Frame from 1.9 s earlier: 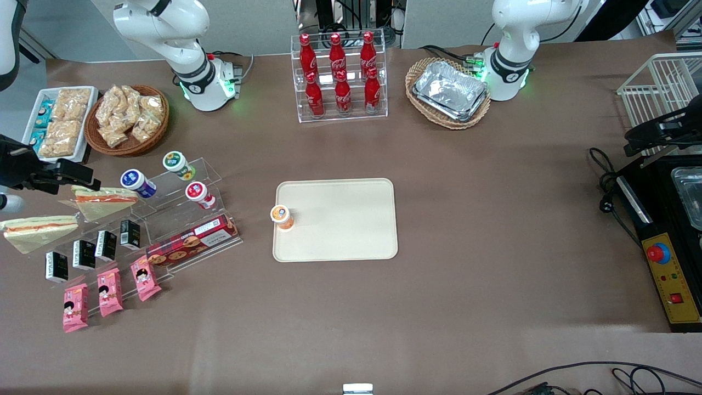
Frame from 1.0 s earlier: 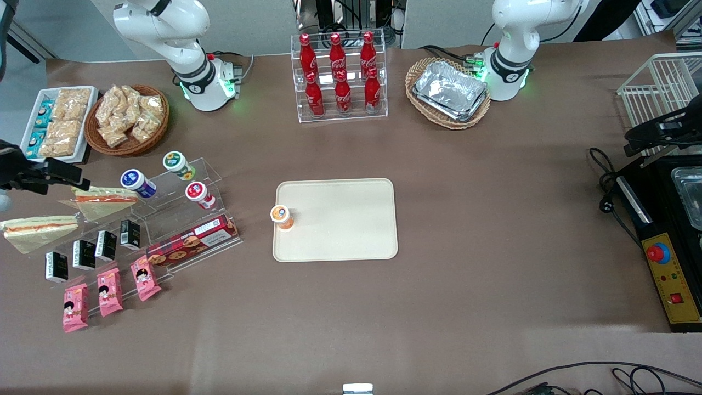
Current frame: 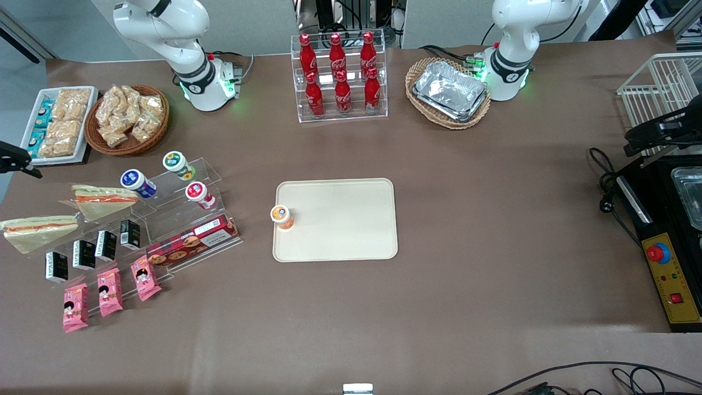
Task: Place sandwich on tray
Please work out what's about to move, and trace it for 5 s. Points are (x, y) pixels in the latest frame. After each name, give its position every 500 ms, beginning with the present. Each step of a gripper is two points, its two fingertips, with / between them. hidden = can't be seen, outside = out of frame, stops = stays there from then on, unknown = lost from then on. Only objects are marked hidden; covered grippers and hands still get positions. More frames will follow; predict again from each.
black two-finger gripper: (37, 169)/(42, 177) outside outside outside outside outside outside outside outside (7, 212)/(3, 246) (15, 215)/(12, 248)

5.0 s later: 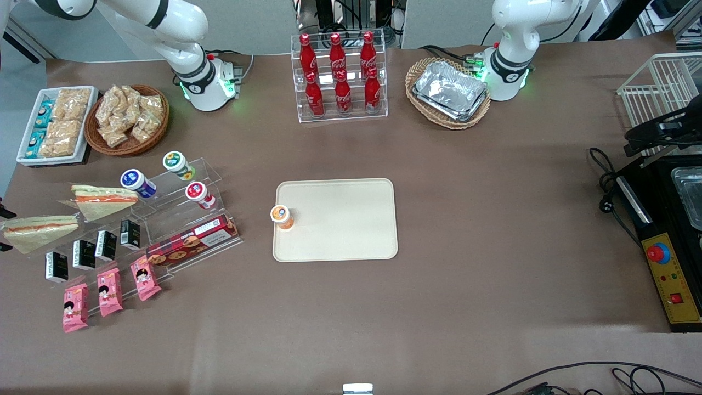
wrapped triangular sandwich: (38, 232) (38, 232) (40, 236) (38, 237) (31, 238) (32, 239) (46, 240) (59, 241) (97, 234) (134, 227) (199, 225)
black two-finger gripper: (15, 215)/(12, 248) (21, 218)/(18, 251) (22, 225)/(25, 247) (20, 228)/(22, 242) outside outside outside (40, 225)/(27, 240) (81, 218)/(70, 234) (123, 211)/(113, 227) (188, 211)/(179, 227)

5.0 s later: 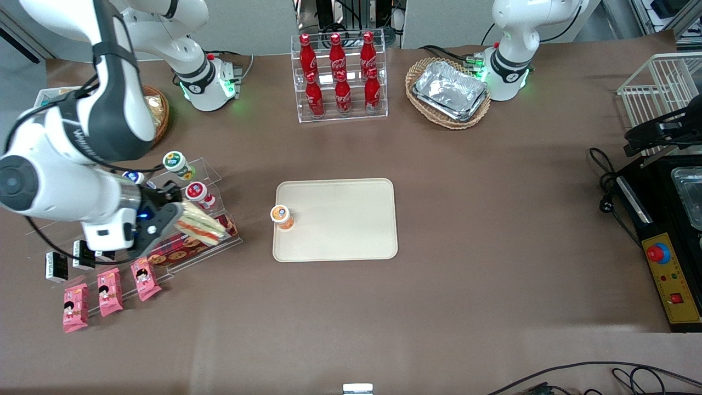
wrapped triangular sandwich: (199, 225) (260, 220) (306, 226) (335, 234) (341, 237) stops
black two-finger gripper: (188, 211)/(179, 227) (252, 211)/(244, 224) (299, 219)/(292, 230) (334, 228)/(325, 238) (343, 231)/(335, 240) (348, 231)/(338, 239) (352, 230)/(336, 241) (357, 230)/(333, 244) (356, 229)/(327, 245) (345, 226)/(316, 241) (330, 220)/(303, 235)

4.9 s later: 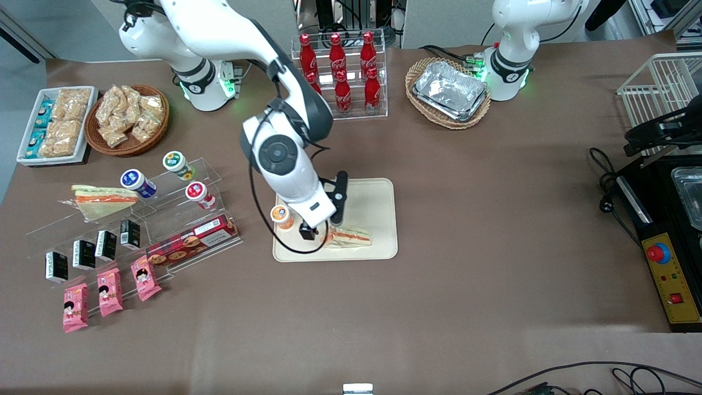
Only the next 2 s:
black two-finger gripper: (335, 223)/(307, 237) (302, 205)/(279, 220) (267, 179)/(247, 198) (247, 153)/(215, 189) (186, 167)/(150, 192)

